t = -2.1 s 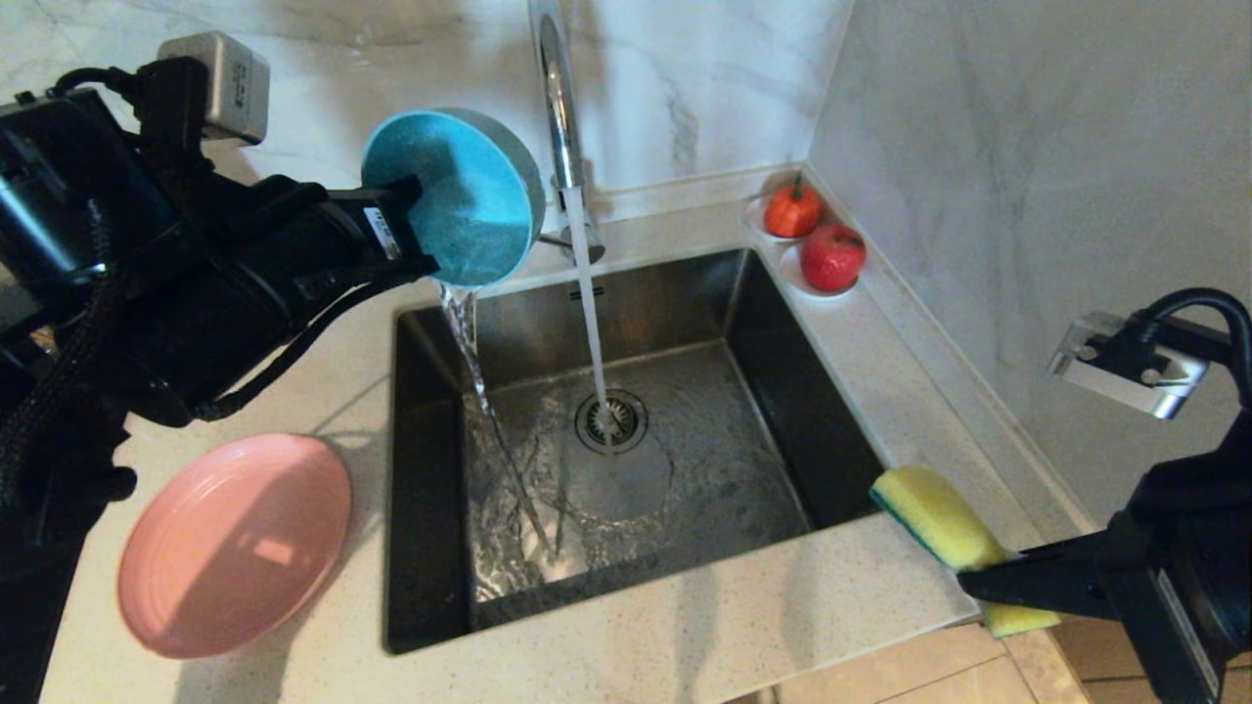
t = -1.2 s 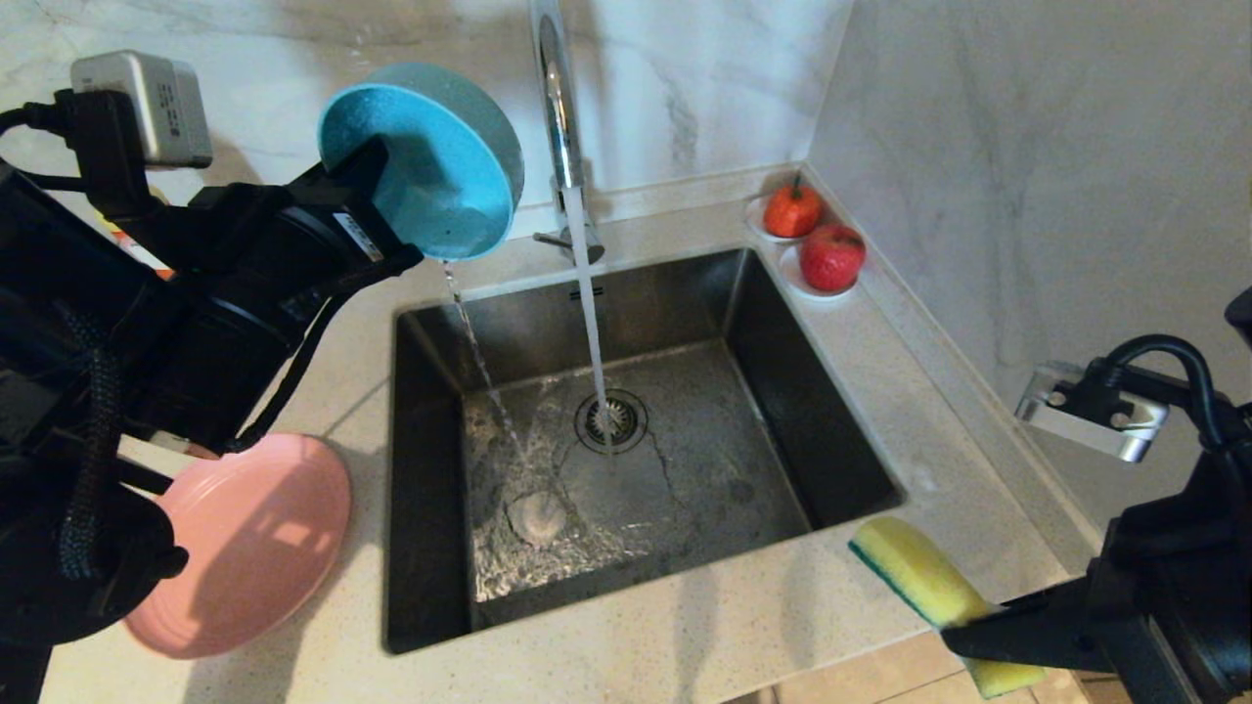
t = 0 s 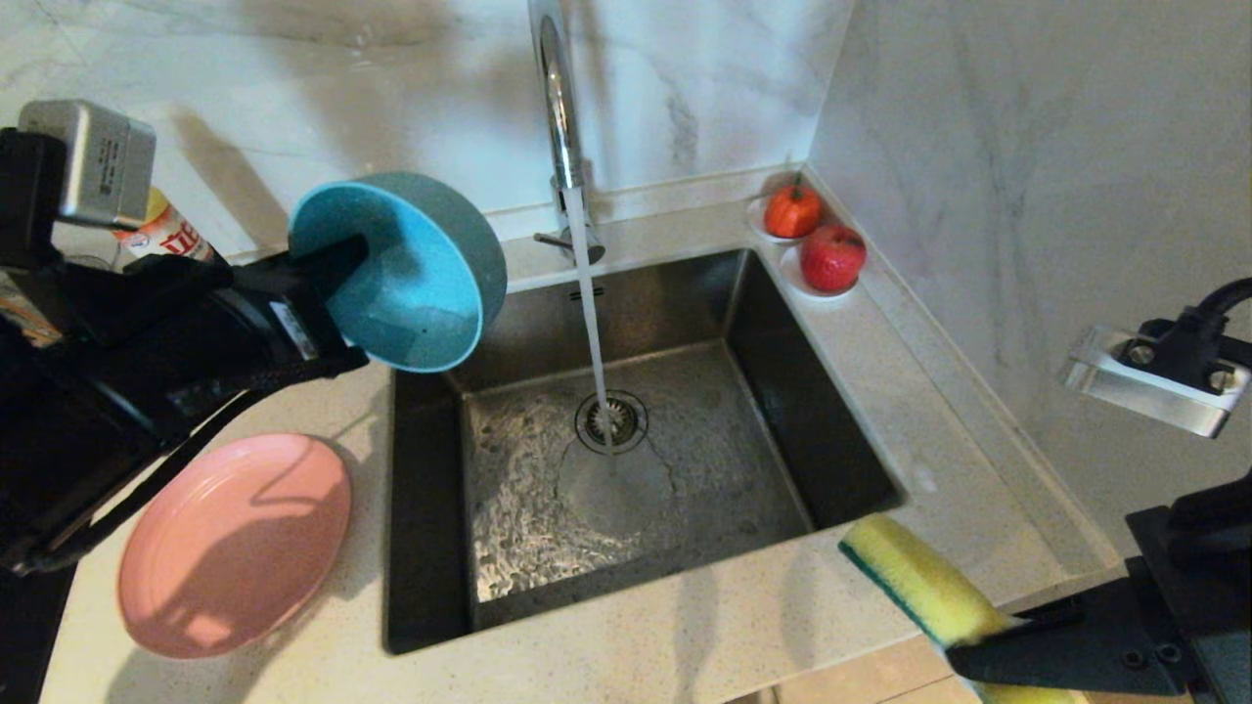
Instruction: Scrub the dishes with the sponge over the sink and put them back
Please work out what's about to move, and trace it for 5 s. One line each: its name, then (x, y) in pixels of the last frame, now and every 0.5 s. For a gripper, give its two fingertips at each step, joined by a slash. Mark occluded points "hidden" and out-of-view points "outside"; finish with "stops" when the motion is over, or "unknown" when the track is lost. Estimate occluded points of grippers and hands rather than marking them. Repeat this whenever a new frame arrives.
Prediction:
blue bowl: (397, 272) (456, 426) (502, 413) (551, 383) (586, 354) (591, 338) (591, 329) (575, 338) (576, 349) (582, 353) (576, 342)
yellow and green sponge: (955, 620) (945, 642) (904, 616) (816, 596) (714, 580) (654, 548) (614, 512) (623, 463) (637, 417) (651, 384) (651, 366)
robot's left gripper: (370, 233)/(373, 233) (433, 370)/(435, 372) (489, 384)/(491, 385) (515, 343)/(518, 344) (546, 329)/(549, 329) (546, 321)/(549, 321) (547, 305)/(550, 305) (526, 318)/(529, 318) (534, 329)/(537, 329) (539, 333)/(542, 333) (530, 320)/(533, 320)
robot's right gripper: (963, 631)/(964, 629) (985, 690)/(984, 686) (968, 656)/(967, 652) (826, 575)/(827, 572) (713, 613)/(716, 610) (649, 592)/(652, 590) (601, 526)/(605, 526) (624, 468)/(627, 468) (636, 406)/(639, 406) (645, 394)/(648, 395) (647, 355)/(649, 357)

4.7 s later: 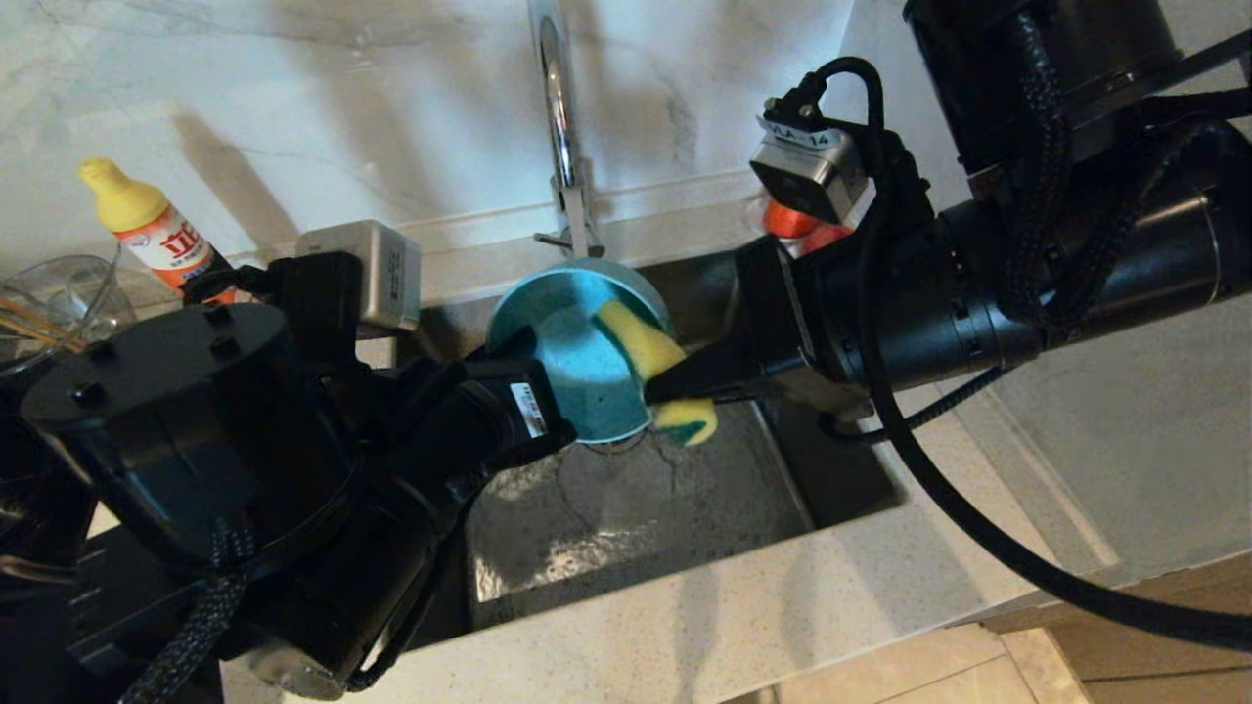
blue bowl: (579, 352) (573, 332) (575, 303) (581, 319) (586, 334) (591, 342) (591, 319) (591, 325) (595, 339) stops
yellow and green sponge: (655, 372) (645, 364) (614, 391) (620, 376) (625, 362) (630, 353) (630, 366) (651, 339) (653, 339) (646, 356) (686, 348)
robot's left gripper: (536, 330)/(539, 330) (527, 311)/(530, 311) (527, 287)/(530, 286) (533, 319)/(537, 319) (533, 323)/(536, 323) (541, 312)/(545, 312) (539, 282)/(542, 282) (542, 306)/(545, 306) stops
robot's right gripper: (650, 371)/(652, 372) (642, 362)/(645, 363) (612, 396)/(615, 397) (655, 304)/(658, 306) (652, 290)/(655, 292) (610, 338)/(612, 339) (618, 376)/(621, 377) (647, 305)/(650, 307) (626, 298)/(628, 299) (632, 350)/(634, 352) (689, 334)/(691, 336)

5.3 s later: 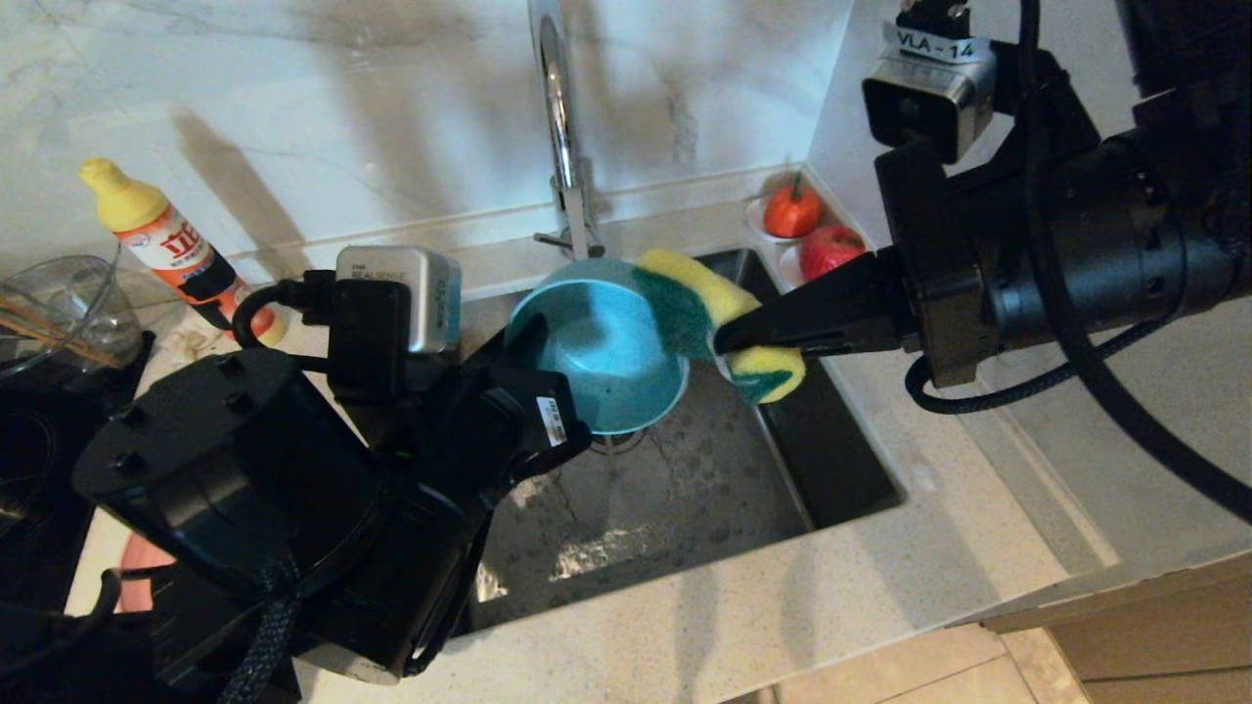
blue bowl: (597, 346) (578, 386) (513, 476) (495, 504) (526, 461) (539, 431) (548, 418) (551, 407) (560, 387) (556, 401) (554, 405)
yellow and green sponge: (720, 325) (811, 267) (852, 314) (865, 348) (862, 367) (858, 374) (850, 385) (839, 403) (845, 411) (856, 402) (860, 396)
robot's left gripper: (547, 318)/(550, 318) (532, 356)/(535, 356) (467, 440)/(470, 440) (456, 500)/(459, 500) (499, 465)/(501, 464) (508, 448)/(510, 446) (521, 442)/(523, 441) (528, 433)/(529, 432) (540, 407)/(541, 406) (537, 427)/(538, 426) (532, 431)/(533, 429)
robot's right gripper: (731, 308)/(732, 310) (833, 243)/(833, 246) (873, 300)/(873, 302) (870, 345)/(871, 346) (868, 356)/(870, 357) (863, 363)/(864, 364) (855, 380)/(856, 381) (842, 401)/(843, 402) (846, 410)/(847, 411) (860, 395)/(861, 395) (865, 391)/(865, 391)

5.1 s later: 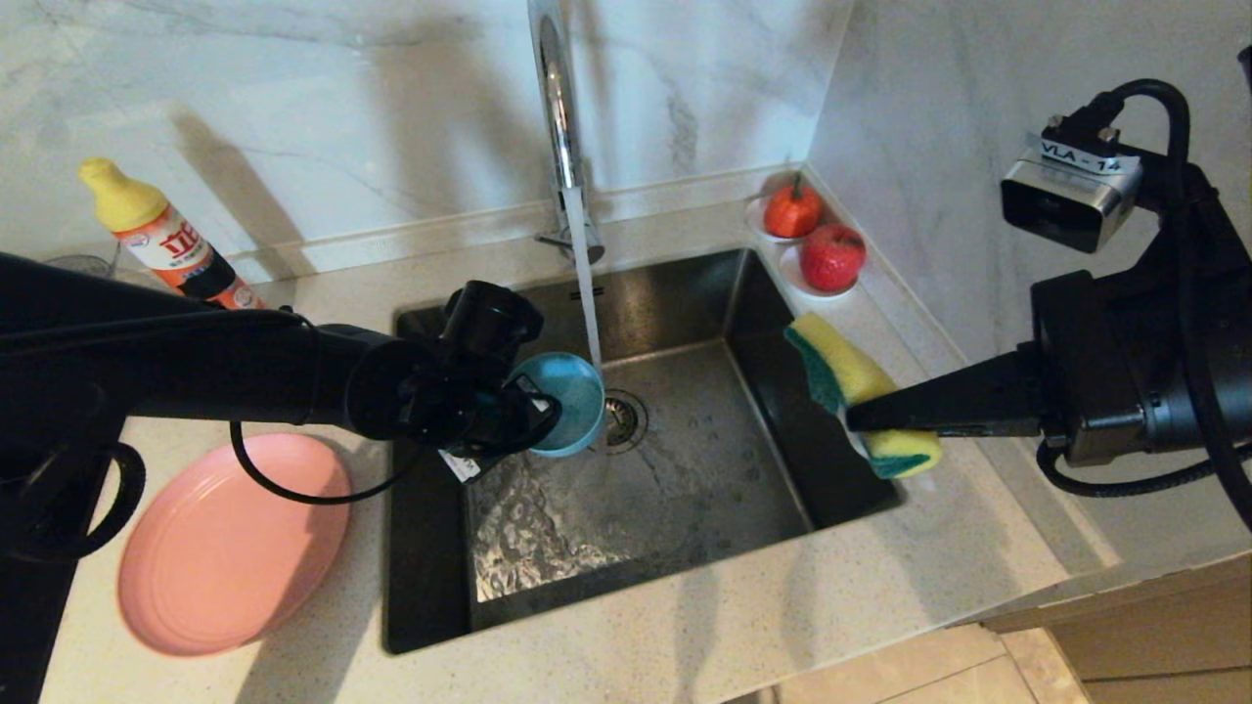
blue bowl: (554, 405) (562, 403) (566, 405) (568, 407) (569, 410) (553, 418) (503, 387) (466, 343) (446, 291) (442, 271) (403, 205)
yellow and green sponge: (861, 395) (875, 395) (880, 397) (880, 399) (880, 402) (886, 414) (902, 436) (916, 460) (923, 473) (901, 496) (890, 508)
robot's left gripper: (532, 430)/(534, 429) (542, 428)/(543, 426) (546, 433)/(548, 431) (551, 435)/(552, 434) (547, 437)/(549, 436) (531, 443)/(533, 441) (473, 409)/(475, 408) (431, 354)/(433, 353) (408, 287)/(411, 286) (403, 259)/(406, 259) (357, 189)/(361, 189)
robot's right gripper: (865, 390)/(866, 391) (878, 390)/(879, 391) (888, 388)/(889, 389) (887, 391)/(888, 392) (886, 398)/(887, 399) (892, 407)/(893, 408) (906, 431)/(907, 431) (921, 457)/(922, 457) (927, 469)/(927, 470) (903, 494)/(904, 494) (889, 507)/(890, 507)

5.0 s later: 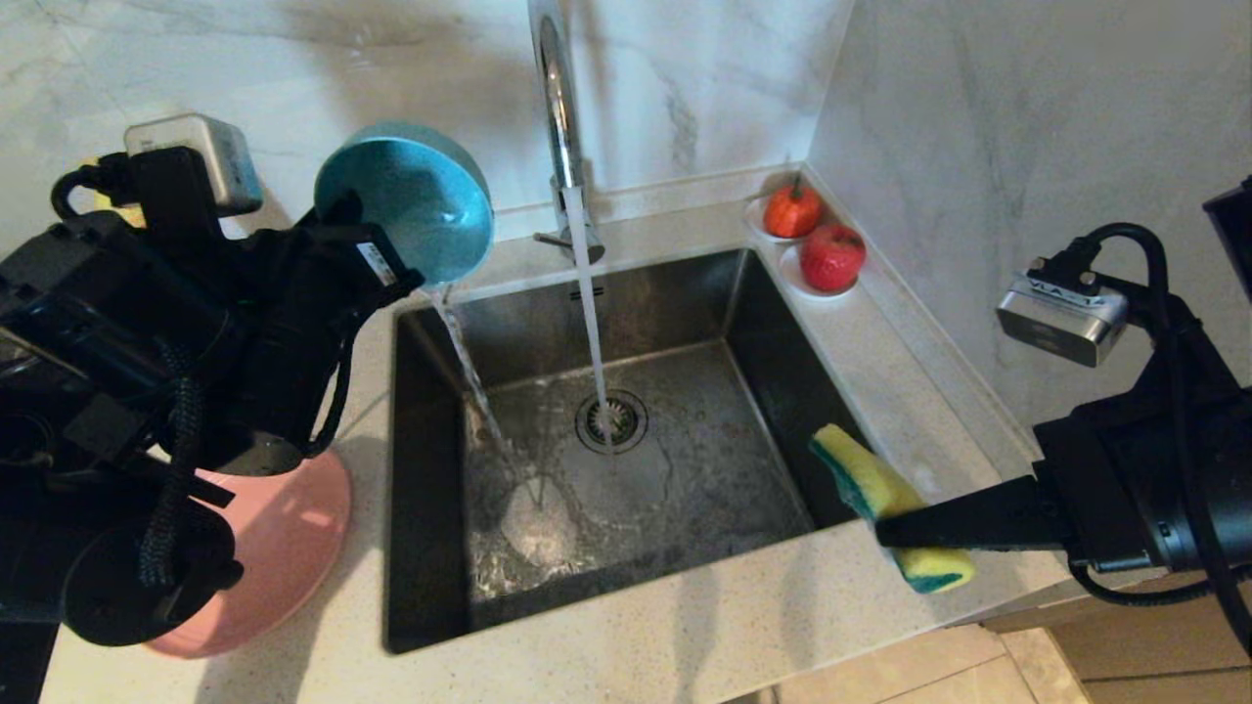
blue bowl: (403, 205) (390, 193) (376, 180) (358, 179) (320, 224) (202, 347) (103, 422) (66, 404) (0, 413) hidden hidden
yellow and green sponge: (890, 508) (894, 510) (898, 511) (909, 515) (945, 529) (975, 547) (979, 552) (970, 550) (965, 556) stops
robot's left gripper: (357, 189)/(361, 189) (318, 130)/(322, 130) (298, 113)/(302, 112) (331, 170)/(335, 170) (333, 261)/(336, 261) (146, 368)/(150, 366) outside/(2, 464) outside outside outside outside
robot's right gripper: (889, 507)/(890, 507) (891, 520)/(892, 520) (890, 512)/(891, 512) (907, 508)/(908, 509) (936, 520)/(937, 520) (984, 553)/(984, 553) (981, 545)/(982, 545) (966, 546)/(967, 546) stops

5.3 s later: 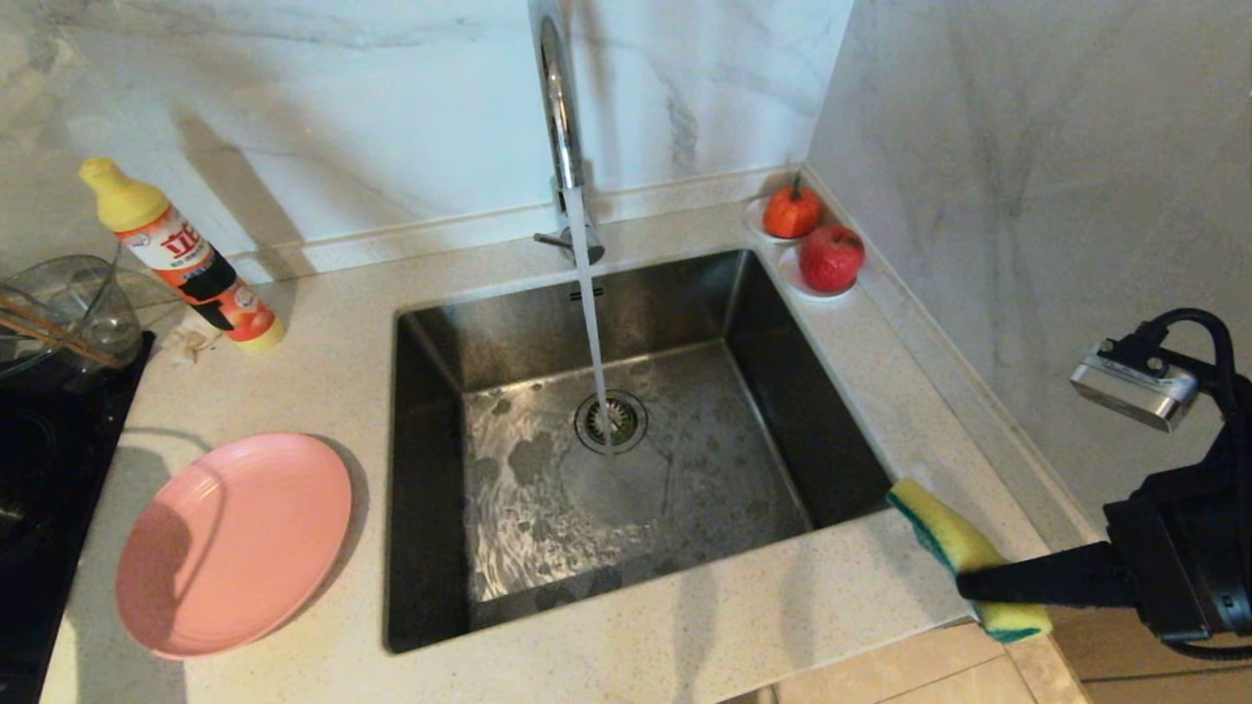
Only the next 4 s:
yellow and green sponge: (966, 561) (967, 562) (968, 563) (971, 572) (974, 583) (980, 595) stops
robot's left gripper: outside outside outside outside outside outside outside (41, 477)/(43, 476) (7, 512)/(100, 483)
robot's right gripper: (965, 559)/(966, 559) (965, 560)/(966, 560) (964, 561)/(965, 561) (968, 568)/(969, 568) (972, 581)/(973, 581) (977, 594)/(978, 594) stops

